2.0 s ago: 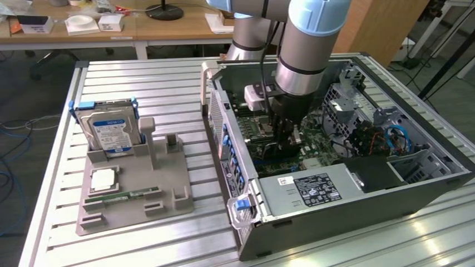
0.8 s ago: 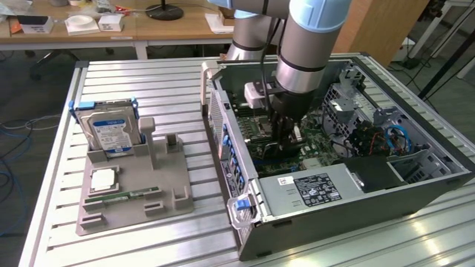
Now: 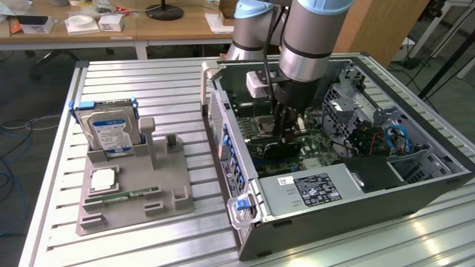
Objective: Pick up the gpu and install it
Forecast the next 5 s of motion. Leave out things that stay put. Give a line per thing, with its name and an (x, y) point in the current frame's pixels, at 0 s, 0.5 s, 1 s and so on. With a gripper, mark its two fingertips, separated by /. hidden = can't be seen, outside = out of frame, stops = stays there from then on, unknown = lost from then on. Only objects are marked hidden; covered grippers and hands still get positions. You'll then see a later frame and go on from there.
gripper: (276, 136)/(281, 147) (276, 135)/(281, 145) (277, 136)/(281, 144) (278, 140)/(279, 141) (278, 140)/(279, 140) (276, 141)/(276, 141) (275, 144)/(275, 144) (275, 145)/(275, 145) (275, 140)/(275, 140) (271, 139)/(271, 139) (266, 139)/(266, 139)

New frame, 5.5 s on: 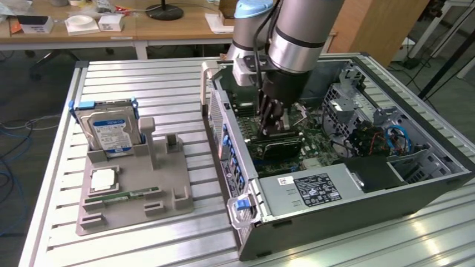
gripper: (262, 138)/(262, 139) (258, 139)/(258, 139) (255, 139)/(255, 139) (252, 139)/(252, 140) (250, 139)/(250, 140) (250, 138)/(250, 139) (247, 138)/(247, 139) (246, 137)/(246, 137) stops

